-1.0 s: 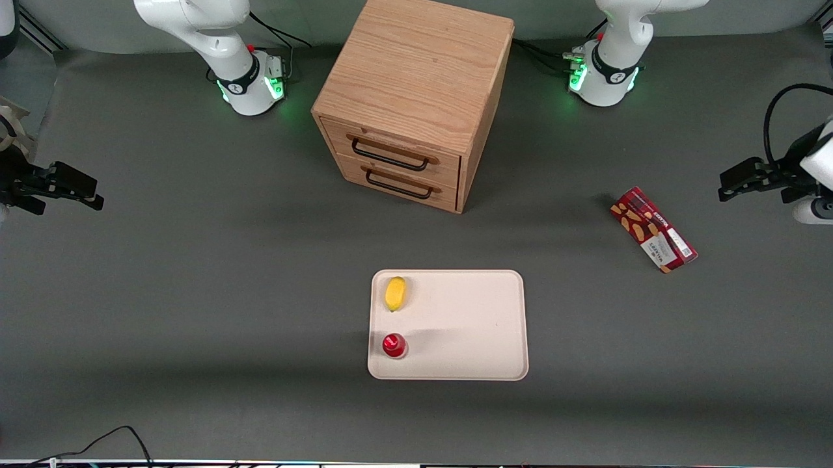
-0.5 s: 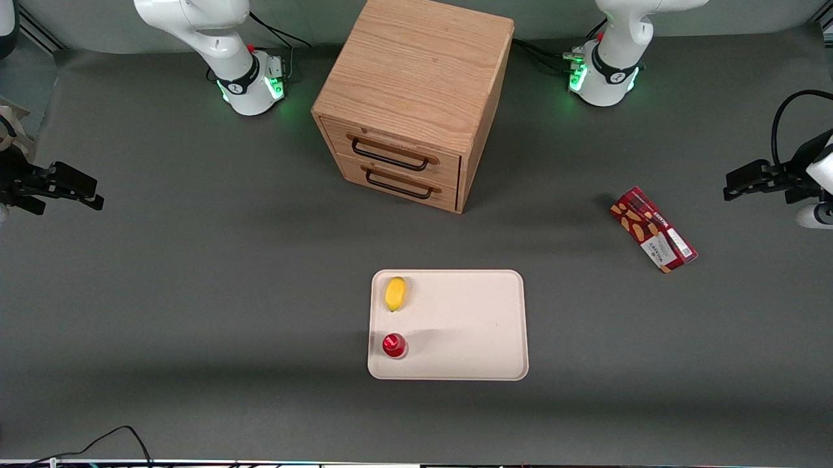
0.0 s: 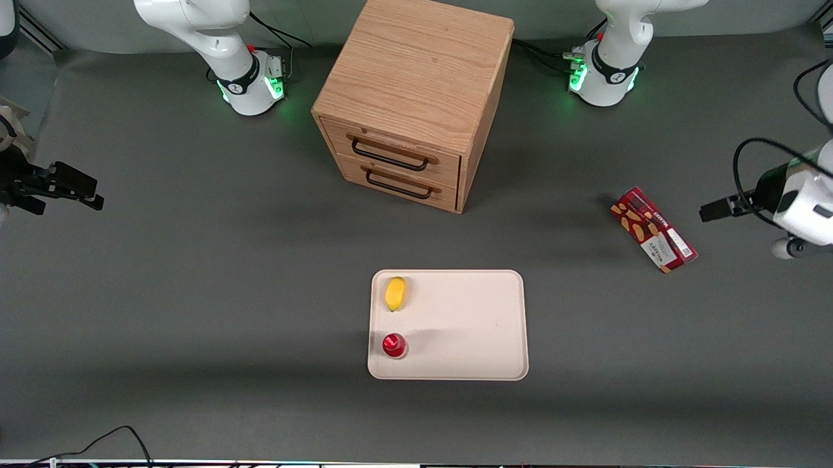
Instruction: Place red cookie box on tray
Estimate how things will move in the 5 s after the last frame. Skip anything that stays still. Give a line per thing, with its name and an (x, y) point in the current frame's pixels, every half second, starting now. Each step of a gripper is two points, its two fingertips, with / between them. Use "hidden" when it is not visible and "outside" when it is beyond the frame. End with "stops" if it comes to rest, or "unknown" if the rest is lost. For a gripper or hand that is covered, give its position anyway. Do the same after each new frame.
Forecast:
red cookie box: (653, 230) (653, 230) (653, 230) (654, 230) (668, 221) (682, 212) (654, 220) (594, 242) (533, 263) (502, 294) (494, 311)
gripper: (704, 216)/(751, 205) (690, 236)/(728, 222) (663, 237)/(694, 222) (656, 238)/(684, 224) (658, 238)/(665, 235) (664, 235)/(669, 233) (726, 192)/(734, 190) (665, 211)/(674, 208) (537, 263)/(544, 260) (511, 310)/(517, 308) (497, 323)/(503, 322)

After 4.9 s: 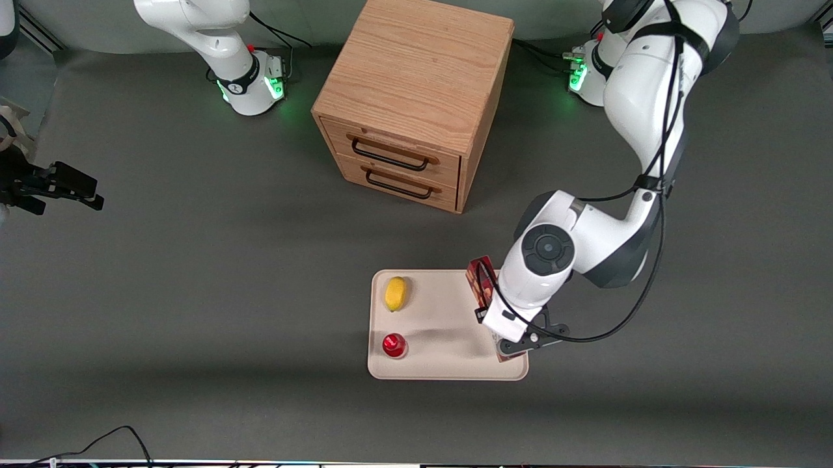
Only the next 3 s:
gripper: (498, 322)/(505, 320) (494, 325)/(500, 324) (497, 331)/(506, 330) (486, 330)/(521, 323) (501, 280)/(544, 271) (621, 220)/(675, 218) (720, 169)/(779, 173)

